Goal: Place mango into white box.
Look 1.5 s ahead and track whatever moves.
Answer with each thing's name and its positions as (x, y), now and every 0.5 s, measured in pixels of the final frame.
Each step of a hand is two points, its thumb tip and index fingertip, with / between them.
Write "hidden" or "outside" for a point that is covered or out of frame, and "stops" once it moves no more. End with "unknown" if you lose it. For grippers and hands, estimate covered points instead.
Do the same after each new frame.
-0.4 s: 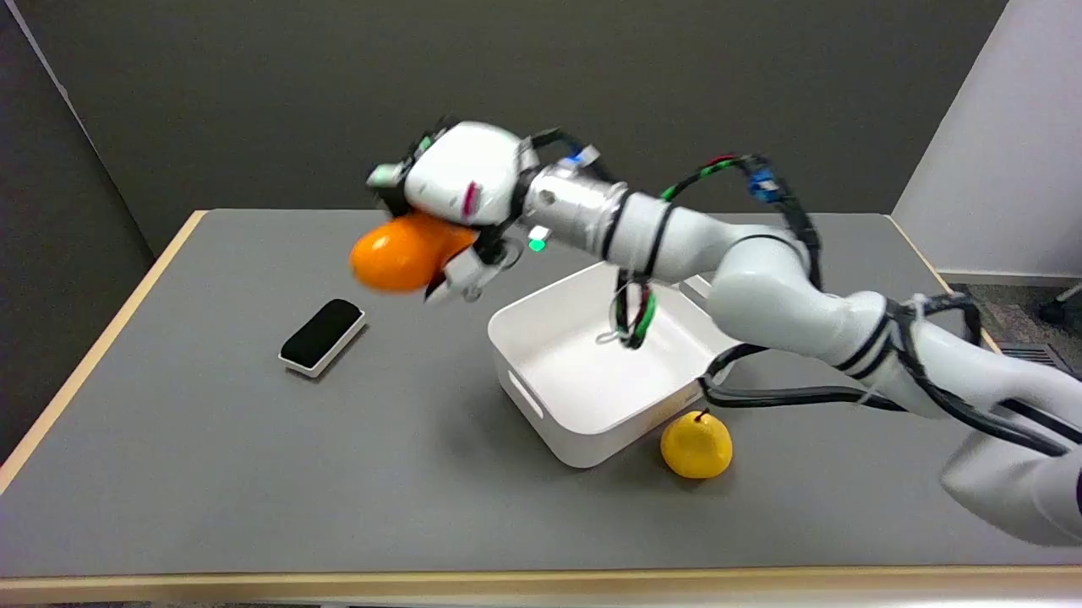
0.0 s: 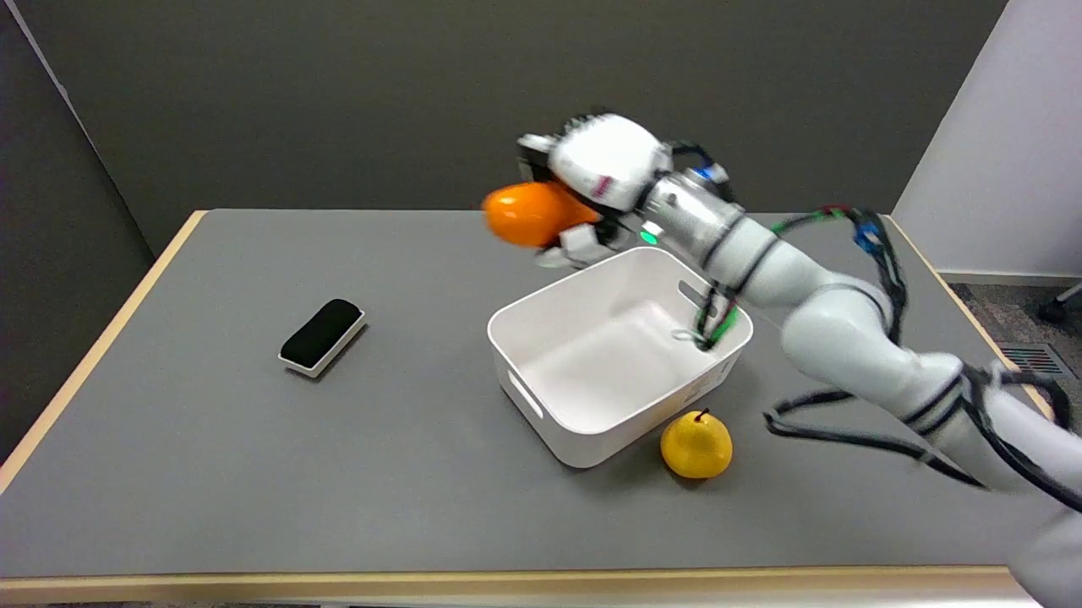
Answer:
orange mango: (539, 213) (656, 270) (613, 313) (578, 348)
white five-fingered robot hand: (539, 260)/(539, 186) (653, 311)/(661, 247) (623, 327)/(622, 234) (600, 339)/(590, 225)

